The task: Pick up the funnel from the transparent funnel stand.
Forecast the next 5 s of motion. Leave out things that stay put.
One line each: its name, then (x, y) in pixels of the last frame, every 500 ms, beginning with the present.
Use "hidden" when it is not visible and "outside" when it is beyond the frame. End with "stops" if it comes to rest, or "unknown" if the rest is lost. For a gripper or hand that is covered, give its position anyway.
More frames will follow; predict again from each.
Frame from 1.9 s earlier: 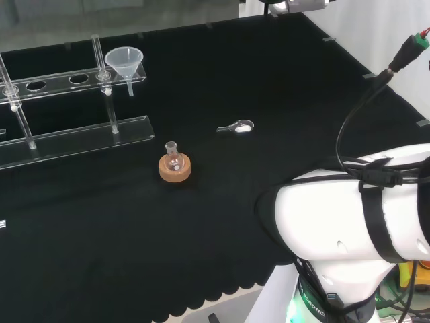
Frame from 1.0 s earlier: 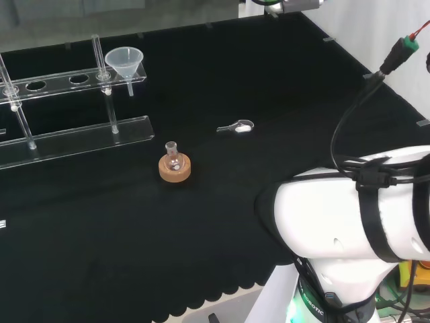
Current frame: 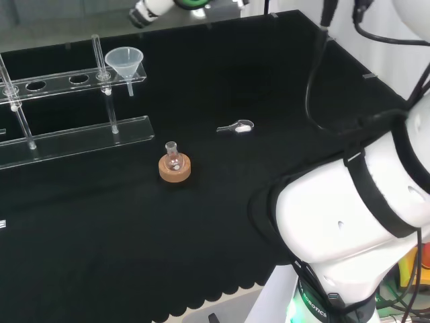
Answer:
robot's hand: outside outside outside outside (81, 10) (86, 27) (93, 37) (94, 37) (96, 42) (100, 45) (105, 53)

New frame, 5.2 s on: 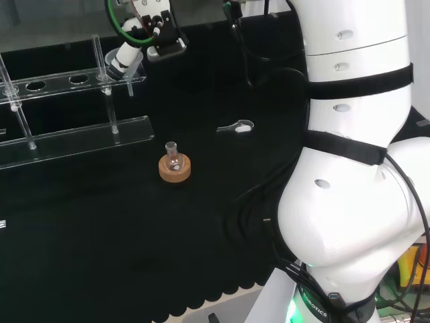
translucent plastic funnel: (125, 65) (125, 65) (125, 65) (125, 65) (125, 66) (126, 69) (126, 68) (126, 67) (124, 60) (124, 49) (123, 35)
robot's hand: (105, 55) (106, 57) (110, 62) (111, 66) (112, 65) (117, 67) (120, 66) (121, 66) (120, 62) (120, 48) (120, 35)

